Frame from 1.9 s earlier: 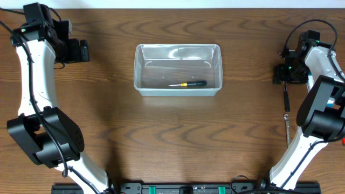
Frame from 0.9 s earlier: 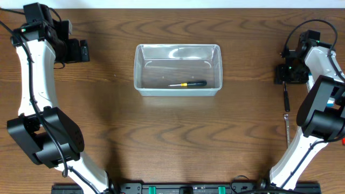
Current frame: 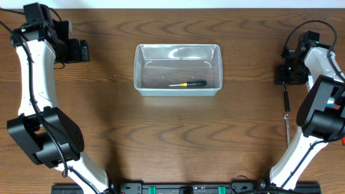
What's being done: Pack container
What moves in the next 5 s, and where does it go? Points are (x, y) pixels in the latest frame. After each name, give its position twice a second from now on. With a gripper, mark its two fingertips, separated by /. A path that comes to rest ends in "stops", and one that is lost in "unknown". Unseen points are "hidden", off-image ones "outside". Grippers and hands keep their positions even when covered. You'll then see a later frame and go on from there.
small hammer with black handle: (285, 89) (285, 89) (285, 89) (285, 89) (286, 89) (286, 90) (269, 80) (247, 67) (225, 53) (198, 47) (187, 51)
robot's right gripper: (276, 83)/(290, 83) (277, 82)/(290, 82) (280, 81)/(288, 81) (282, 80)/(287, 80) (284, 80)/(285, 80) (285, 81)/(285, 81) (293, 64)/(293, 64) (265, 44)/(265, 44) (216, 44)/(216, 43) (184, 42)/(184, 42) (177, 48)/(177, 47)

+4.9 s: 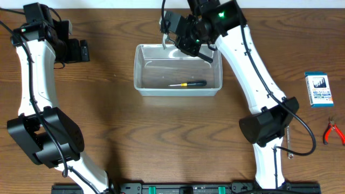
small hammer with black handle: (187, 50) (185, 58) (187, 68) (187, 70) (187, 75) (187, 76) (186, 79) (186, 82) stops
robot's right gripper: (177, 45)/(177, 45) (175, 54)/(176, 54) (177, 64)/(177, 63) (177, 66)/(177, 66) (178, 72)/(178, 72) (178, 72)/(178, 72) (178, 74)/(178, 73) (176, 74)/(178, 71) (174, 75)/(179, 66) (186, 48)/(205, 29) (210, 36)/(236, 25)

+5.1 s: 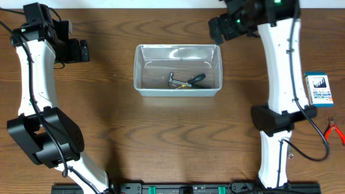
robot's right gripper: (213, 34)/(241, 24) (262, 39)/(302, 36) (312, 64)/outside (287, 76)/(320, 82) (280, 90)/(313, 87) (285, 92)/(317, 89) (299, 72)/(330, 72) (300, 61)/(329, 59) (298, 57)/(327, 55) (296, 64)/(322, 61) (294, 65)/(319, 60)

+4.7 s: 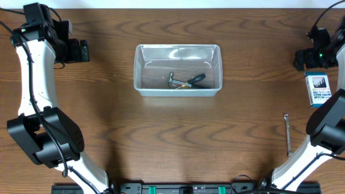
robot's right gripper: (295, 64)/(321, 61) (297, 62)/(323, 57) (312, 74)/(339, 72) (309, 82)/(334, 82) (308, 86)/(334, 85) (311, 88)/(336, 88) (308, 92)/(333, 92) (308, 92)/(331, 92) (309, 93)/(330, 93) (311, 92)/(329, 92) (312, 90)/(330, 90)

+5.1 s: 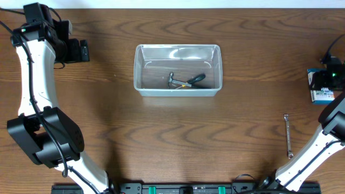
blue and white box: (321, 86) (282, 65) (242, 44) (201, 44) (183, 56) (183, 68) (185, 73) (187, 74) (187, 72) (187, 69) (187, 69)
robot's right gripper: (313, 88)/(331, 88) (300, 52)/(318, 48) (244, 38)/(259, 27) (189, 55)/(197, 39) (181, 65)/(187, 50) (183, 75)/(188, 60) (185, 82)/(191, 67) (186, 81)/(193, 66) (185, 82)/(194, 63) (186, 61)/(199, 41) (226, 50)/(253, 33)

